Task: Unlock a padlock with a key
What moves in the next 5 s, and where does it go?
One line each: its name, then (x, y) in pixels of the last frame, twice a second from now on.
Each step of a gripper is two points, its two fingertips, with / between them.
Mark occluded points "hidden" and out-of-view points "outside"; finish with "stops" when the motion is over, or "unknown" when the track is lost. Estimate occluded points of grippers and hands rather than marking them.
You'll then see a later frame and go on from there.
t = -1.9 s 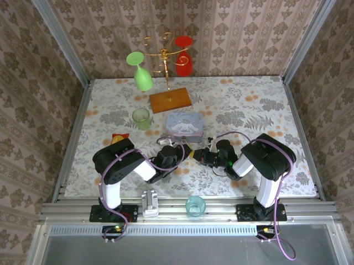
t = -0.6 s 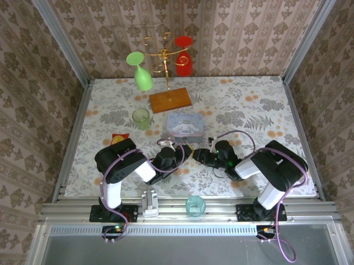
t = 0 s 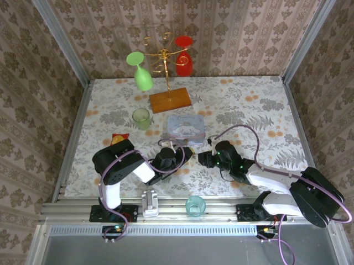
brass padlock: (190, 149) (190, 150) (190, 151) (190, 151) (190, 151) (192, 152) (193, 153) (193, 155) stops
robot's left gripper: (193, 150)/(193, 149) (190, 150)/(190, 149) (192, 151)/(192, 151) (192, 152)/(193, 151) (193, 151)/(194, 151) (192, 153)/(193, 152) (184, 150)/(188, 147) (186, 151)/(188, 150) (184, 152)/(186, 152) (184, 145)/(189, 145) (184, 147)/(189, 147)
robot's right gripper: (200, 153)/(205, 152) (190, 157)/(197, 152) (193, 165)/(200, 160) (191, 160)/(196, 157) (193, 159)/(194, 158) (192, 161)/(193, 160) (193, 163)/(194, 162) (193, 163)/(194, 163) (192, 163)/(195, 162) (196, 162)/(199, 161) (197, 157)/(203, 156)

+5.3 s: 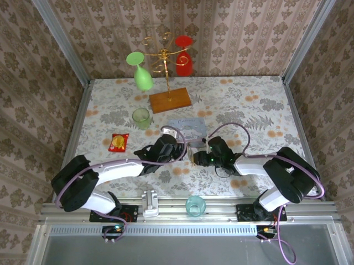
brass padlock: (191, 155) (190, 154) (190, 153) (191, 152) (192, 152) (194, 152) hidden hidden hidden hidden (199, 141)
robot's left gripper: (181, 144)/(186, 144) (171, 142)/(176, 141) (166, 142)/(171, 142) (169, 135)/(175, 135) (178, 127)/(184, 128) (179, 128)/(184, 130) (179, 128)/(183, 130) (180, 129)/(184, 131) stops
robot's right gripper: (195, 156)/(202, 155) (192, 157)/(199, 156) (193, 157)/(198, 156) (194, 156)/(199, 156) (196, 156)/(201, 156) (196, 154)/(200, 155) (195, 152)/(199, 153) (196, 150)/(199, 152) (196, 148)/(199, 149) (199, 142)/(202, 144) (205, 135)/(208, 137)

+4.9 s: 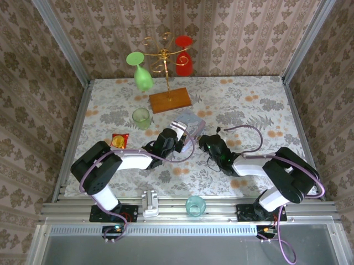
light blue tin box: (185, 130) (184, 131) (183, 132) (182, 131) (181, 131) (181, 130) (180, 128) (178, 124) (176, 121) stops
robot's left gripper: (180, 132)/(184, 133) (173, 132)/(181, 135) (165, 139)/(184, 147) (159, 144)/(177, 150) (152, 141)/(171, 145) (160, 143)/(179, 148) (164, 143)/(183, 145) (156, 141)/(174, 141) (152, 138)/(169, 137) (151, 137)/(169, 136) (146, 136)/(164, 135)
robot's right gripper: (204, 136)/(207, 138) (212, 135)/(218, 137) (201, 134)/(208, 136) (200, 139)/(208, 140) (203, 139)/(210, 140) (207, 138)/(216, 139) (207, 137)/(216, 138) (210, 137)/(216, 137) (220, 151)/(225, 151) (224, 156)/(230, 156) (222, 157)/(232, 156)

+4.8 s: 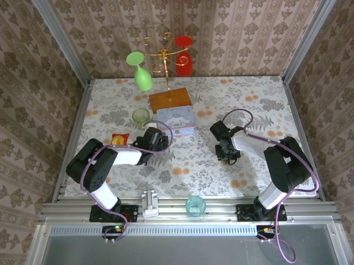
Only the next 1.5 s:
robot's left gripper: (147, 138)/(164, 136) (140, 129)/(160, 129) (99, 135)/(119, 131) (102, 128)/(121, 126)
robot's right gripper: (224, 156)/(230, 156) (218, 143)/(234, 142) (244, 130)/(262, 131) (241, 122)/(261, 124)

